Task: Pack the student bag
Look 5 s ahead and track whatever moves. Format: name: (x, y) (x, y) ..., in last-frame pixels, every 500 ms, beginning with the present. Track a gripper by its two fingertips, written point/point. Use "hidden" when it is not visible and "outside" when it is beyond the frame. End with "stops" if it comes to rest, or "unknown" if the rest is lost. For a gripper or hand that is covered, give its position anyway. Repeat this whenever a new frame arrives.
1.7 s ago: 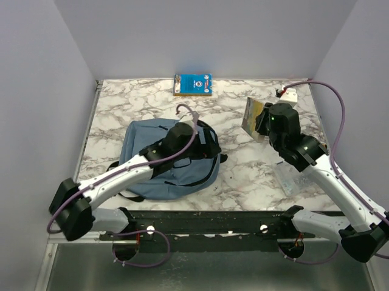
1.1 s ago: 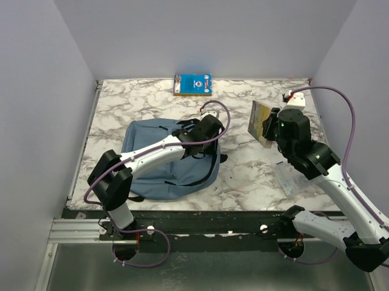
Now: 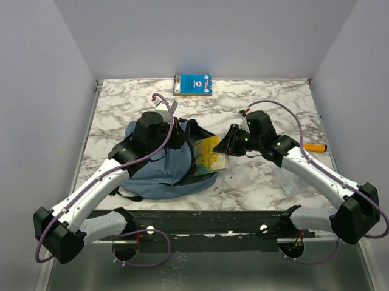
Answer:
yellow and brown paperback: (204, 156) (188, 152) (176, 160) (179, 165) hidden hidden hidden hidden hidden hidden hidden
robot's left gripper: (189, 135)/(189, 135) (188, 134)/(188, 134) (189, 135)/(189, 135) (189, 136)/(189, 136) (189, 136)/(189, 136) (189, 136)/(189, 136) (191, 140)/(191, 140) (188, 134)/(200, 136) (173, 94)/(185, 86) (166, 78)/(175, 65) (166, 86)/(171, 70)
robot's right gripper: (215, 149)/(217, 150) (198, 144)/(199, 146) (181, 155)/(188, 159) (190, 162)/(196, 165) (180, 152)/(189, 159) (178, 153)/(185, 157) (200, 134)/(210, 136) (221, 104)/(231, 110) (214, 91)/(222, 98) (211, 84)/(218, 91) (210, 84)/(217, 91)

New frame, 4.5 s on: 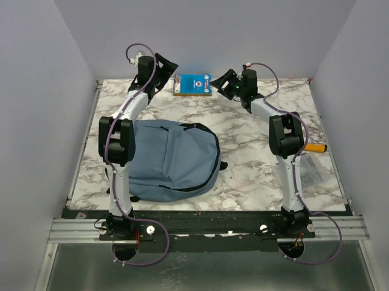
blue and orange Treehouse book: (193, 85) (193, 85) (192, 85) (192, 85) (192, 87) (191, 91) (191, 94) (196, 98) (202, 101) (228, 121) (235, 133)
robot's left gripper: (166, 79)/(175, 65) (166, 86)/(171, 70) (165, 85)/(170, 70) (166, 93)/(174, 79) (156, 75)/(169, 63) (154, 98)/(170, 88) (160, 106)/(176, 97) (163, 108)/(180, 104) (161, 106)/(178, 104) (165, 107)/(182, 105) (197, 129)/(214, 135)
robot's right gripper: (211, 84)/(218, 91) (210, 84)/(217, 91) (210, 89)/(216, 95) (210, 93)/(212, 95) (203, 101)/(203, 101) (205, 106)/(210, 109) (204, 97)/(210, 100) (205, 101)/(208, 103) (216, 110)/(216, 110) (244, 138)/(244, 138) (243, 147)/(251, 150)

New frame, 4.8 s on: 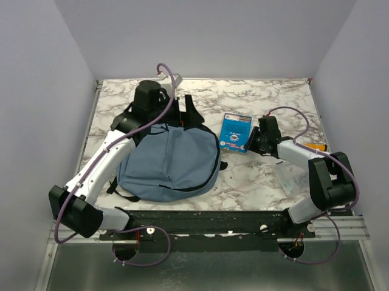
blue and orange Treehouse book: (235, 133) (235, 133) (237, 133) (238, 133) (238, 133) (240, 136) (239, 135) (220, 124) (207, 121) (209, 123) (210, 125)
robot's left gripper: (186, 116)/(203, 119) (193, 143)/(210, 149) (211, 138)/(227, 151) (231, 138)/(242, 157) (233, 135)/(242, 152) (238, 139)/(239, 142) (234, 132)/(236, 134) (203, 105)/(205, 104) (188, 111)/(188, 109) (187, 111)/(187, 109) (189, 117)/(188, 115)
robot's right gripper: (246, 147)/(251, 149) (240, 151)/(244, 154) (243, 149)/(243, 149) (245, 142)/(245, 142) (245, 142)/(245, 142) (245, 138)/(246, 140) (272, 105)/(288, 114) (266, 113)/(284, 120) (231, 130)/(236, 131) (224, 130)/(220, 136) (225, 121)/(219, 124)

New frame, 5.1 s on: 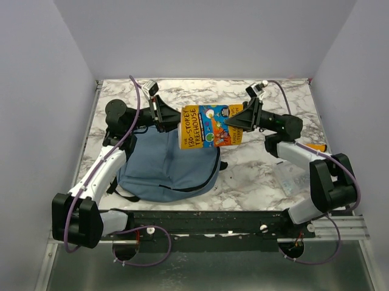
blue and orange Treehouse book: (211, 126) (212, 126) (253, 129) (260, 132) (249, 140) (229, 151) (207, 155) hidden (177, 164) hidden hidden
robot's left gripper: (189, 118)/(189, 116) (181, 124)/(180, 118) (197, 150)/(214, 154) (205, 147)/(224, 151) (203, 147)/(203, 147) (186, 133)/(186, 133) (187, 135)/(187, 135) (188, 136)/(188, 136) (188, 137)/(188, 137) stops
robot's right gripper: (224, 122)/(221, 123) (225, 121)/(225, 121) (260, 124)/(263, 125) (264, 128)/(267, 128) (254, 136)/(257, 137) (233, 145)/(235, 146) (217, 149)/(217, 151) (174, 153)/(177, 157) (183, 161)/(193, 166) (175, 162)/(176, 163) (185, 159)/(196, 162)

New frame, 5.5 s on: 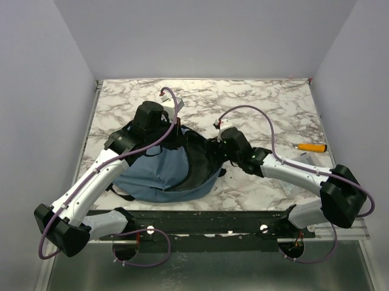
robot's left gripper: (187, 141)/(187, 141) (178, 146)/(193, 150) (140, 137)/(161, 136) (132, 146)/(153, 145) (128, 153)/(148, 154) (130, 155)/(151, 155) (144, 169)/(156, 161) (146, 167)/(160, 162) (134, 168)/(148, 162) (149, 194)/(158, 178) (148, 191)/(155, 175)
robot's right gripper: (207, 154)/(219, 149) (214, 146)/(232, 142) (193, 153)/(209, 146) (150, 198)/(158, 190) (152, 193)/(158, 187) (157, 187)/(158, 186) (171, 194)/(171, 194) (171, 193)/(171, 193) (167, 182)/(167, 182) (169, 183)/(169, 183) (194, 170)/(194, 170)

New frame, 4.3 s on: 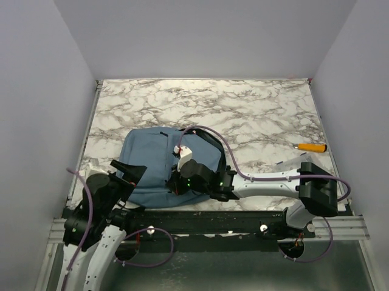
robot's left gripper: (136, 182)/(145, 167) (150, 192)/(156, 176) (146, 189)/(153, 173) (147, 188)/(154, 173) (148, 189)/(155, 174) (148, 189)/(155, 173) (147, 189)/(155, 173) (145, 187)/(152, 170) (143, 183)/(153, 168) (148, 181)/(158, 167) (152, 182)/(162, 169)
robot's right gripper: (167, 183)/(167, 183) (178, 179)/(178, 179) (193, 176)/(193, 176) (172, 188)/(179, 186) (168, 184)/(171, 184) (172, 184)/(172, 184) (174, 185)/(174, 185) (195, 176)/(195, 176) (198, 171)/(200, 171) (181, 184)/(191, 182) (171, 186)/(177, 185)

